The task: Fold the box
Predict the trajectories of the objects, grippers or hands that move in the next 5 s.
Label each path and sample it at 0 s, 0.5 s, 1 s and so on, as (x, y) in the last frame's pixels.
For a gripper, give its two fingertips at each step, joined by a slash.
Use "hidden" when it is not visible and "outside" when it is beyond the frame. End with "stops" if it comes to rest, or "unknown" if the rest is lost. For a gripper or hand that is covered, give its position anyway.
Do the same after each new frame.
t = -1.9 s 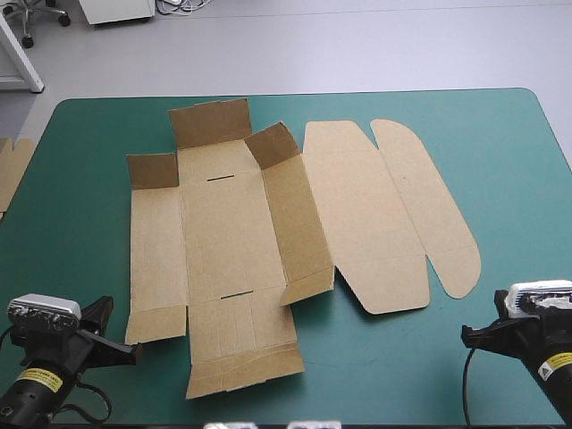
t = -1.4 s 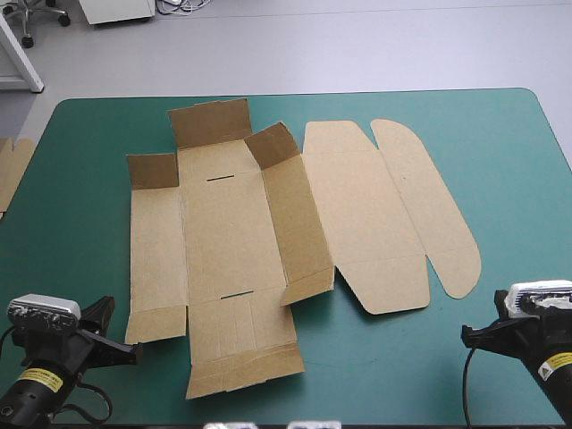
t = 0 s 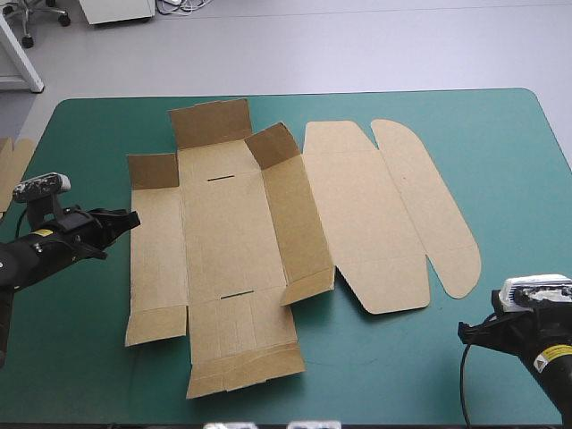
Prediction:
brown cardboard box: (291, 240) (291, 240) (291, 240) (291, 240) (291, 240) (291, 240) (291, 240) (292, 240) (293, 239) (293, 237) (290, 220)
left gripper: (133, 214)/(137, 219) (117, 229)/(121, 234) (133, 260)/(134, 265) (122, 267)/(123, 273) (126, 278)/(126, 283) (136, 274)/(130, 287) (153, 274)/(142, 289) (170, 271)/(157, 288) (176, 271)/(166, 284) (173, 271)/(169, 277) (166, 244)/(163, 250)

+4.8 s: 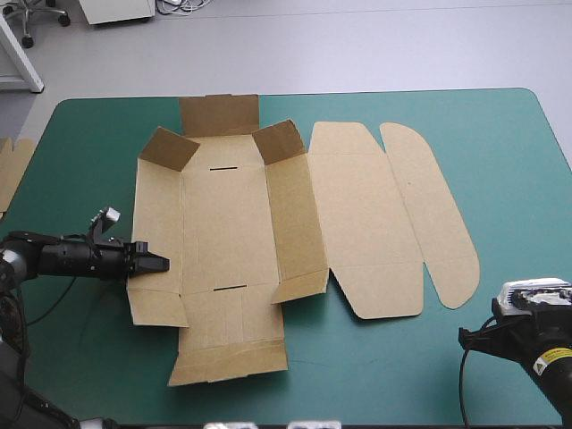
brown cardboard box: (292, 234) (288, 208) (290, 257) (285, 259) (282, 284) (281, 285) (280, 285) (281, 285) (284, 287) (280, 288) (273, 290)
left gripper: (169, 264)/(165, 270) (168, 211)/(164, 216) (205, 167)/(200, 163) (219, 160)/(216, 155) (234, 190)/(232, 184) (231, 193)/(229, 186) (228, 195)/(226, 188) (224, 197)/(222, 190) (222, 201)/(221, 194) (217, 200)/(217, 193) (211, 199)/(210, 192)
right gripper: (492, 300)/(498, 298) (491, 300)/(496, 297) (484, 300)/(489, 297) (479, 300)/(485, 297) (476, 299)/(481, 297) (462, 273)/(467, 269) (449, 252)/(454, 248) (442, 252)/(447, 248) (437, 253)/(442, 249) (433, 253)/(437, 250) (428, 247)/(431, 243)

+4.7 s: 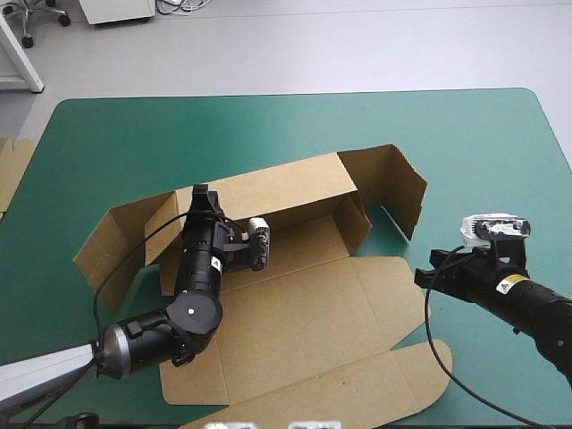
left gripper: (214, 198)/(213, 191) (209, 200)/(208, 193) (208, 203)/(208, 196) (214, 212)/(213, 205) (217, 216)/(216, 209) (219, 215)/(218, 208) (220, 212)/(219, 205) stops
right gripper: (431, 254)/(434, 250) (425, 238)/(427, 233) (396, 172)/(397, 167) (379, 136)/(380, 131) (375, 135)/(376, 131) (379, 154)/(379, 150) (385, 169)/(385, 165) (388, 180)/(388, 175) (383, 192)/(382, 188) (377, 205)/(376, 200) (371, 213)/(370, 208)

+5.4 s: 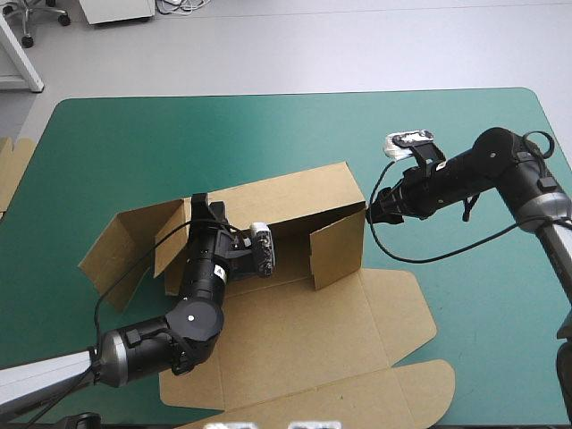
right gripper: (366, 218)/(366, 213) (363, 220)/(362, 215) (358, 229)/(358, 224) (351, 239)/(350, 233) (343, 245)/(342, 240) (336, 245)/(336, 239) (336, 244)/(337, 238) (334, 236)/(335, 231) (326, 231)/(329, 226) (326, 227)/(337, 219) (327, 223)/(342, 215)

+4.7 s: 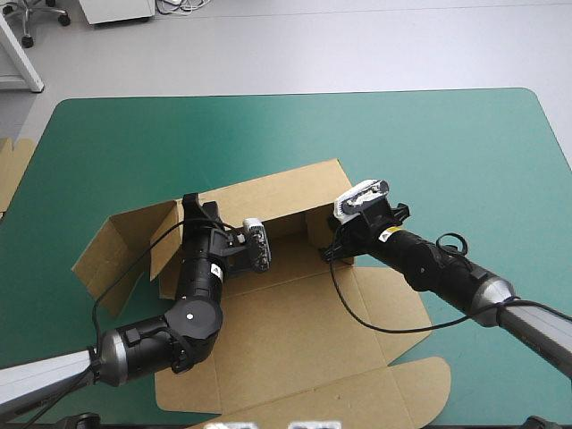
brown cardboard box: (269, 298) (267, 300) (264, 303) (263, 305) (263, 304) (280, 301) (304, 295) (305, 291) (306, 288) (307, 285) (308, 283)
left gripper: (212, 208)/(211, 201) (212, 219)/(212, 205) (212, 231)/(213, 209) (216, 242)/(218, 215) (208, 236)/(195, 210) (157, 203)/(117, 185) (113, 183)/(72, 174) (105, 177)/(64, 170) (97, 172)/(56, 166) stops
right gripper: (327, 224)/(342, 215) (327, 223)/(342, 214) (328, 222)/(341, 213) (328, 221)/(341, 213) (330, 220)/(342, 212) (347, 213)/(358, 205) (369, 203)/(379, 196) (369, 197)/(377, 190) (368, 191)/(376, 185) (363, 187)/(375, 181) (357, 182)/(374, 176)

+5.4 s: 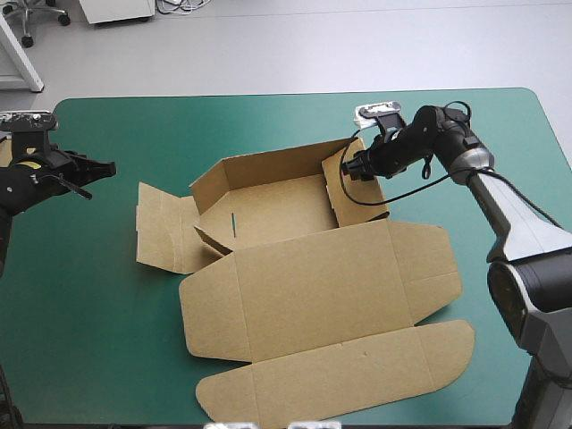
brown cardboard box: (308, 281) (308, 281) (308, 281) (308, 281) (308, 281) (310, 275) (314, 266) (318, 248) (322, 215) (327, 198) (332, 188)
left gripper: (98, 172)/(58, 166) (99, 172)/(59, 166) (99, 173)/(59, 167) (99, 174)/(59, 167) (100, 174)/(60, 168) (100, 174)/(60, 168) (100, 174)/(60, 168) (99, 171)/(58, 163) (97, 163)/(54, 149) (88, 147)/(43, 136) (79, 131)/(33, 126)
right gripper: (352, 179)/(374, 173) (357, 177)/(377, 171) (361, 175)/(381, 170) (362, 181)/(381, 176) (361, 198)/(376, 193) (366, 201)/(379, 196) (376, 193)/(387, 188) (390, 179)/(399, 175) (409, 156)/(419, 151) (425, 143)/(435, 138) (438, 134)/(447, 130)

